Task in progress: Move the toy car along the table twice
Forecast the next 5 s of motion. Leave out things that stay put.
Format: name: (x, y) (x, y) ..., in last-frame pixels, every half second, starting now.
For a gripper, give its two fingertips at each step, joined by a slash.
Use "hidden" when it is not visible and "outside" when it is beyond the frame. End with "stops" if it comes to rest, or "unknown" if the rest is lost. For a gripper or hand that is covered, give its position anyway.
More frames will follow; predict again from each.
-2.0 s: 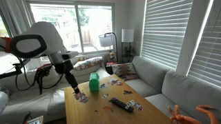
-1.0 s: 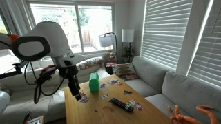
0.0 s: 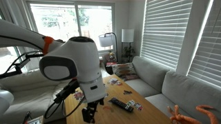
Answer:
gripper: (93, 122)/(102, 106) outside/(108, 112) outside/(108, 114) outside/(111, 119) outside outside outside outside outside outside outside

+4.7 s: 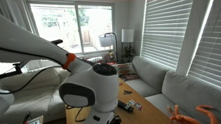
blue toy car: hidden hidden hidden (103, 111) (101, 105) (101, 102) (101, 100) (103, 102) (105, 112) (107, 123) (107, 123)
gripper: outside outside (101, 121)/(107, 119) (100, 112)/(105, 111) (99, 107)/(104, 106) (98, 103)/(103, 102) (99, 102)/(103, 100) (100, 104)/(105, 102) (103, 112)/(108, 110) outside/(110, 123) outside

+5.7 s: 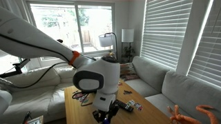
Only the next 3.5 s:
blue toy car: (106, 122) (102, 116) (97, 110) (93, 105) (92, 104) stops
gripper: outside/(109, 122) (101, 116)/(106, 113) (97, 111)/(101, 108) (92, 106)/(95, 103) (92, 105)/(95, 103) (88, 106)/(96, 100) (88, 99)/(98, 91) (86, 90)/(96, 82)

